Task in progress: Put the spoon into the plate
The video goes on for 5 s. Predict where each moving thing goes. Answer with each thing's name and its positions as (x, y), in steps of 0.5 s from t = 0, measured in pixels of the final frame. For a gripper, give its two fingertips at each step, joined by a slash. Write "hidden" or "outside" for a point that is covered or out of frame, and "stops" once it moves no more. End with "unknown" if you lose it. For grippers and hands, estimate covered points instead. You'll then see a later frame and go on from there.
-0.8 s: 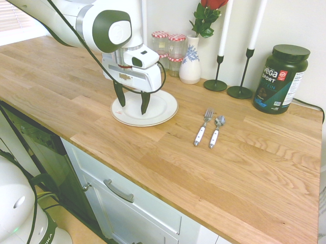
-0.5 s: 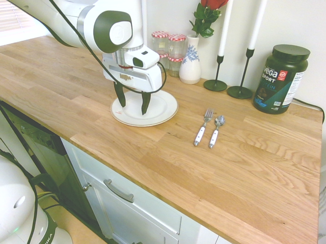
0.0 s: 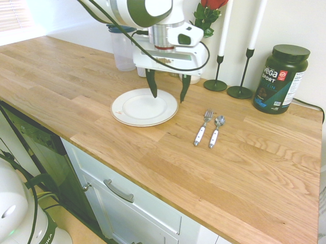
white-handled spoon: (216, 131) (216, 131) (216, 131) (216, 131) (216, 131) (216, 131) (217, 132) (223, 119) (196, 113) (167, 106) (138, 100)
gripper: (181, 100)/(157, 95) (219, 125)/(193, 117) (234, 141)/(208, 135) (234, 145)/(209, 138) (231, 143)/(208, 137) (227, 140)/(205, 135) (217, 138)/(216, 138) (223, 126)/(222, 125) (174, 84)/(173, 84) (139, 95)/(138, 94) (132, 104)/(131, 104)

